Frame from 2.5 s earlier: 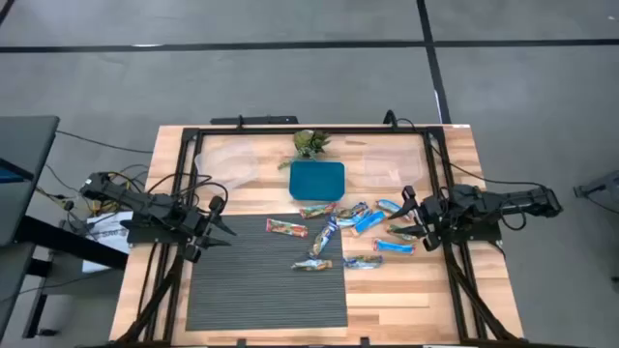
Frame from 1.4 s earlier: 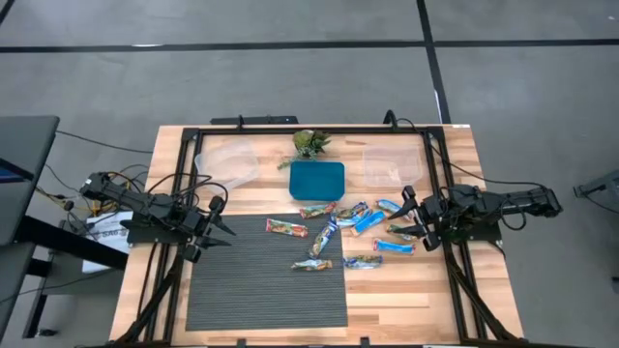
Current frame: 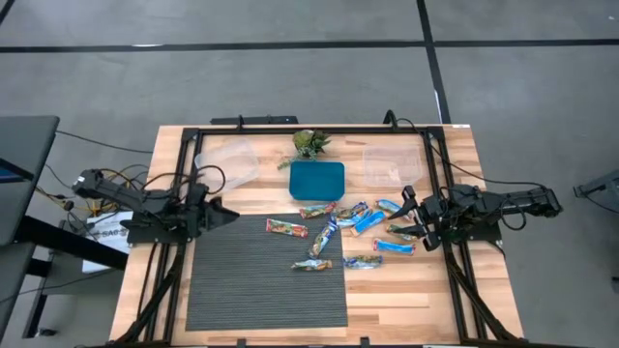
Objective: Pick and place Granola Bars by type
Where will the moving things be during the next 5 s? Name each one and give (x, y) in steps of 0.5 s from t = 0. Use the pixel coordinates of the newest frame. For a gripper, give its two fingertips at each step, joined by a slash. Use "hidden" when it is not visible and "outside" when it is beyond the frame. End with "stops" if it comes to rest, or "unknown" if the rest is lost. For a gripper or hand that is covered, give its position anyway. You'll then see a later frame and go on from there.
brown and white granola bar: (311, 265) (311, 265) (311, 265) (311, 265) (311, 265) (312, 262) (313, 256) (319, 218) hidden hidden hidden
robot's left gripper: (241, 216)/(238, 219) (274, 227)/(276, 233) (300, 244)/(299, 252) (301, 263)/(299, 271) (300, 256)/(300, 265) (300, 259)/(300, 261) (301, 255)/(302, 256) (305, 237)/(305, 238) (301, 179)/(302, 180) (303, 183)/(307, 189) (338, 203)/(339, 210)
robot's right gripper: (393, 231)/(388, 220) (392, 204)/(389, 194) (399, 195)/(393, 191) (397, 196)/(392, 192) (397, 196)/(392, 193) (393, 215)/(390, 210) (390, 239)/(388, 232) (383, 235)/(382, 228) (377, 211)/(377, 203) (376, 204)/(377, 197) (379, 210)/(380, 203)

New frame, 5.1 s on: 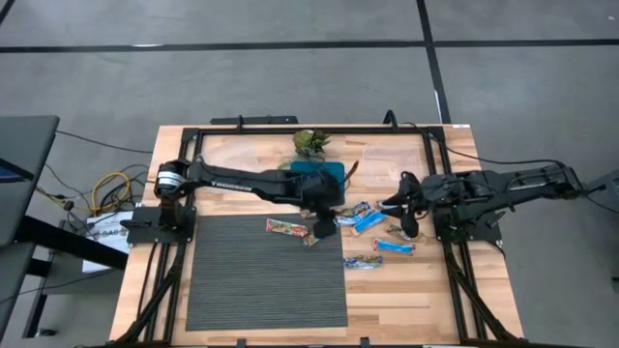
brown and white granola bar: hidden (352, 197) (352, 201) hidden (309, 183) stops
bright blue granola bar: (368, 222) (368, 222) (368, 222) (368, 222) (369, 223) (369, 224) (356, 215) (335, 199) (314, 184) (315, 190) (315, 190)
robot's left gripper: (338, 204)/(339, 212) (353, 211)/(353, 219) (340, 216)/(340, 223) (323, 219)/(323, 223) (302, 211)/(303, 214) (281, 204)/(283, 208) (282, 205)/(283, 209) (282, 195)/(284, 198) stops
robot's right gripper: (382, 212)/(382, 205) (384, 216)/(385, 209) (383, 225)/(383, 217) (374, 230)/(374, 223) (370, 225)/(370, 217) (370, 228)/(369, 222) (351, 226)/(351, 226) (334, 175)/(334, 175) (326, 170)/(329, 164) (353, 214)/(353, 204) (355, 223)/(355, 214)

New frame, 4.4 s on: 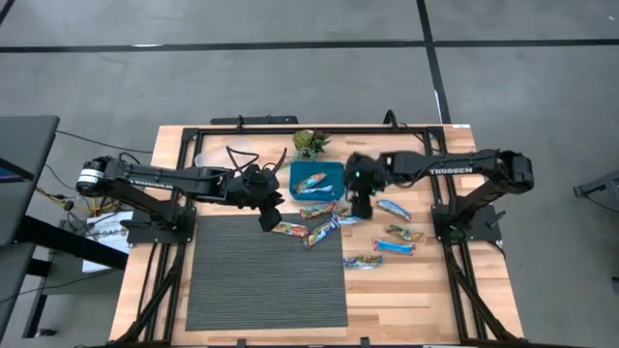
blue and white granola bar: (353, 218) (353, 218) (353, 218) (340, 206) (328, 194) (315, 182) (321, 184) stops
green and brown granola bar: (405, 234) (405, 234) (405, 234) (405, 234) (405, 234) (405, 234) (405, 234) (405, 234) (405, 234) (398, 232) (351, 202)
robot's left gripper: (283, 197)/(284, 200) (282, 197)/(284, 200) (282, 198)/(284, 201) (282, 198)/(284, 201) (282, 187)/(284, 191) (280, 184)/(282, 188) (290, 194)/(292, 198) (301, 206)/(301, 210) (300, 207)/(300, 211) (299, 207)/(299, 211) (295, 190)/(296, 194)
robot's right gripper: (349, 203)/(349, 194) (355, 223)/(354, 214) (355, 226)/(354, 218) (353, 223)/(353, 223) (323, 192)/(323, 192) (320, 182)/(322, 177) (352, 201)/(354, 192) (400, 231)/(403, 224) (397, 236)/(399, 229) (390, 234)/(390, 232) (346, 206)/(347, 205)

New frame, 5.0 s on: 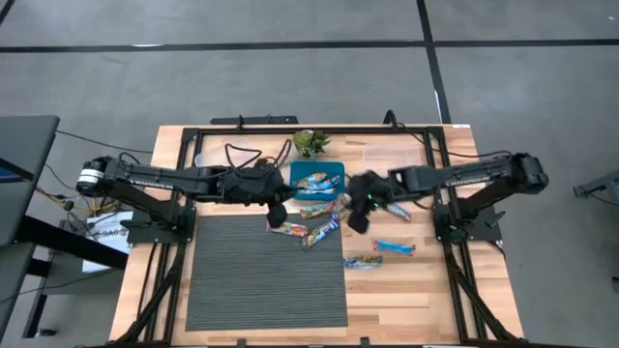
green and brown granola bar: (351, 202) (317, 178) (301, 181) stops
bright blue granola bar: (394, 247) (394, 247) (394, 247) (394, 247) (394, 247) hidden hidden hidden hidden hidden (388, 168)
robot's left gripper: (295, 190)/(296, 194) (290, 187)/(291, 190) (290, 187)/(292, 190) (291, 191)/(292, 194) (293, 211)/(293, 215) (292, 212)/(293, 216) (298, 202)/(299, 206) (297, 184)/(299, 188) (296, 183)/(298, 187) (298, 188)/(299, 192) (299, 198)/(300, 202)
robot's right gripper: (346, 206)/(347, 205) (324, 177)/(325, 174) (330, 187)/(333, 178) (382, 227)/(384, 216) (399, 252)/(401, 241) (395, 252)/(396, 247) (366, 217)/(367, 215) (384, 164)/(386, 163) (386, 163)/(391, 159) (387, 198)/(392, 190) (395, 212)/(399, 205)

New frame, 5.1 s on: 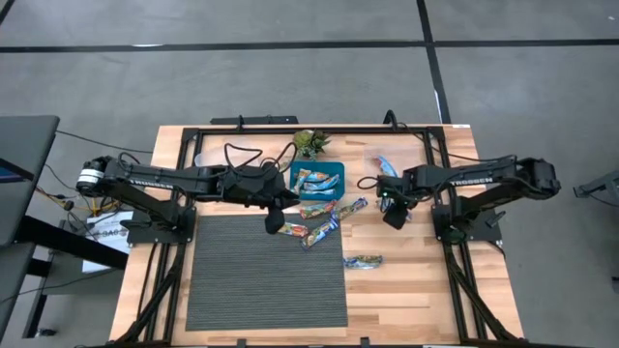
light blue granola bar: (394, 210) (394, 210) (387, 195) (380, 154) (390, 155) hidden hidden hidden hidden hidden hidden
red granola bar: (286, 228) (286, 228) (286, 228) (286, 228) (286, 228) (286, 228) (286, 228) (286, 228) (294, 216) (308, 197) (321, 177)
robot's left gripper: (299, 198)/(300, 202) (299, 198)/(300, 202) (299, 198)/(300, 202) (297, 183)/(298, 187) (297, 185)/(299, 188) (286, 211)/(286, 215) (284, 224)/(284, 227) (282, 222)/(283, 234) (283, 223)/(283, 230) (298, 217)/(299, 218) (318, 178)/(318, 178)
robot's right gripper: (395, 211)/(400, 203) (395, 212)/(398, 207) (375, 210)/(375, 210) (382, 157)/(382, 157) (388, 157)/(392, 154) (368, 168)/(375, 161) (358, 199)/(362, 189) (357, 204)/(361, 195) (354, 203)/(358, 195) (338, 201)/(342, 195) (327, 183)/(329, 179)

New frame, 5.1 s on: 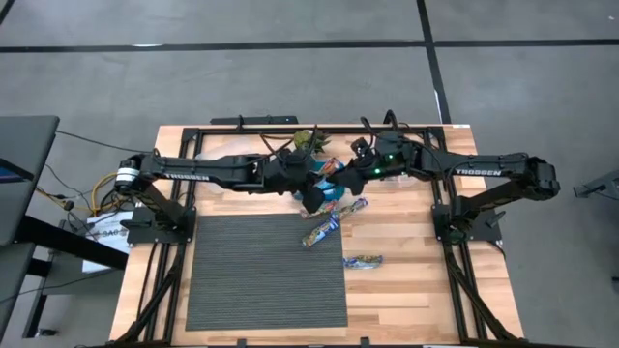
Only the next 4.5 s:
red granola bar: (324, 173) (326, 176) (329, 179) (335, 183) hidden hidden (398, 161) (396, 165) (396, 168) hidden
robot's left gripper: (321, 178)/(321, 178) (322, 181)/(322, 181) (319, 175)/(321, 177) (314, 176)/(321, 186) (318, 189)/(321, 198) (318, 188)/(321, 198) (317, 185)/(321, 194) (316, 185)/(319, 195) (313, 191)/(315, 202) (311, 203)/(313, 213)
robot's right gripper: (327, 179)/(329, 176) (327, 173)/(330, 169) (330, 171)/(330, 170) (362, 171)/(363, 171) (377, 162)/(378, 161) (401, 141)/(402, 140) (405, 146)/(410, 143) (401, 148)/(413, 141) (372, 154)/(381, 146) (368, 174)/(374, 163)

